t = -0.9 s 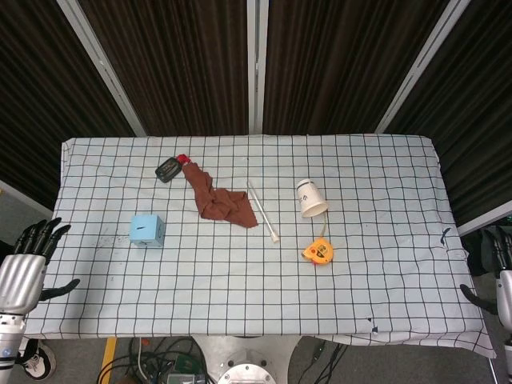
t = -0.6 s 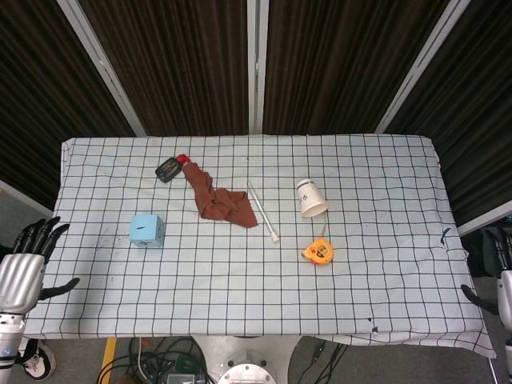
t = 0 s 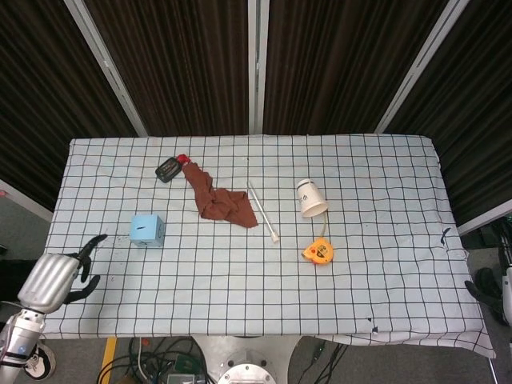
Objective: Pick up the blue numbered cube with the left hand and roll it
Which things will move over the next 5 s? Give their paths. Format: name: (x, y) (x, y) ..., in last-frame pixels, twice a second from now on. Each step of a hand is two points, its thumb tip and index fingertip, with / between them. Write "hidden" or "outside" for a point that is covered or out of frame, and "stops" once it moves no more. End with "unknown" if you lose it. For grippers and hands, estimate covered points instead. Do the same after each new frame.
blue numbered cube: (147, 231) (147, 231) (147, 231) (146, 230) (143, 226) (137, 218) (126, 214) (121, 212) (121, 213) (125, 220) (132, 224)
left robot hand: (98, 277)/(106, 236) (135, 284)/(154, 265) (146, 273)/(161, 256) (146, 256)/(158, 240) (145, 240)/(155, 223) (139, 224)/(148, 207) (124, 212)/(134, 195) (105, 211)/(116, 188) (91, 221)/(104, 195) (95, 229)/(107, 208) (102, 239)/(114, 219)

